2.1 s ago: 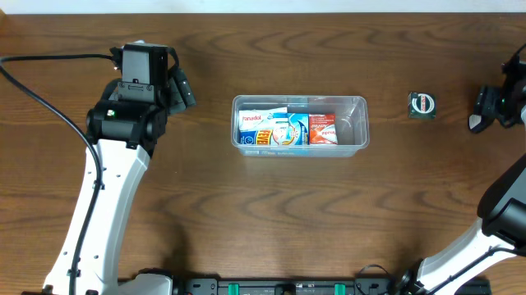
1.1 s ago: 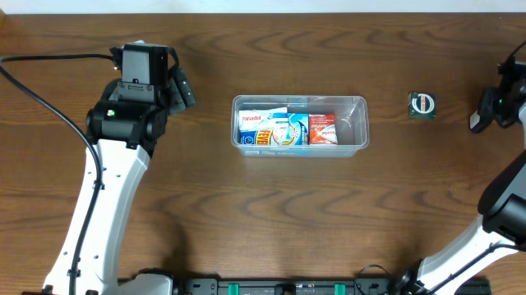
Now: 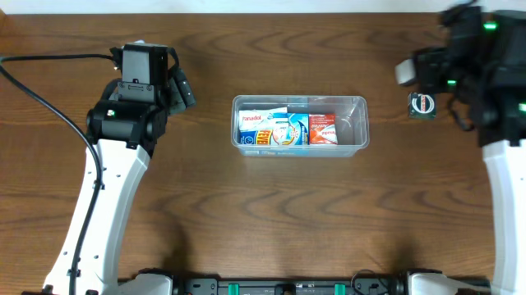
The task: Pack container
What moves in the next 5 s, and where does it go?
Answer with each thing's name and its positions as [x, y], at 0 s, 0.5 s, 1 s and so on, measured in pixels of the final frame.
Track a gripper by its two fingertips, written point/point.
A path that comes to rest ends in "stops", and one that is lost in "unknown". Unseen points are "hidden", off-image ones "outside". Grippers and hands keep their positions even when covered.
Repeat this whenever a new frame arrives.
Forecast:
dark bottle with white cap: [413, 71] [361, 98] [350, 114] [349, 120] [348, 126] stops
robot's right gripper: [416, 57]/[425, 56] [350, 81]/[359, 80] [349, 96]/[357, 95] [346, 106]/[354, 105] [343, 110]/[351, 110] [337, 111]/[357, 110] [348, 87]/[377, 87] [451, 83]/[484, 92] [428, 95]/[468, 100] [403, 101]/[438, 102] [407, 105]/[431, 106]

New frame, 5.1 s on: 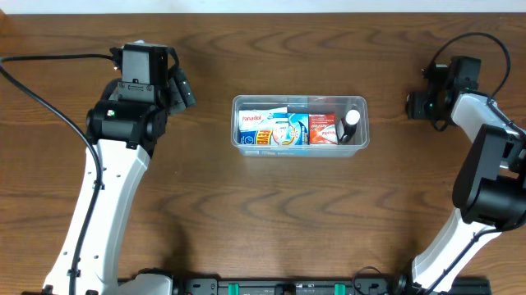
small dark green box with white ring: [422, 105] hidden hidden hidden hidden hidden [301, 129] stops
robot's right gripper: [408, 106]/[430, 106] [412, 78]/[437, 77] [341, 72]/[367, 66] [291, 106]/[315, 102] [295, 116]/[318, 114] [292, 121]/[314, 118] [288, 118]/[317, 116] [308, 102]/[355, 95] [381, 151]/[436, 139] [410, 163]/[466, 160] [411, 148]/[457, 152]

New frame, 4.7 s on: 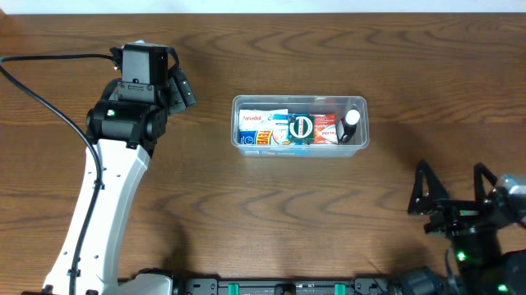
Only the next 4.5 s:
robot's left gripper: [133, 100]/[176, 84] [133, 100]/[176, 84] [133, 100]/[176, 84] [133, 100]/[176, 85] [133, 100]/[176, 85] [124, 132]/[169, 115] [131, 178]/[168, 162] [139, 171]/[179, 162] stops
robot's right gripper: [423, 162]/[476, 166] [399, 151]/[442, 154] [388, 159]/[429, 163] [382, 163]/[423, 165] stops

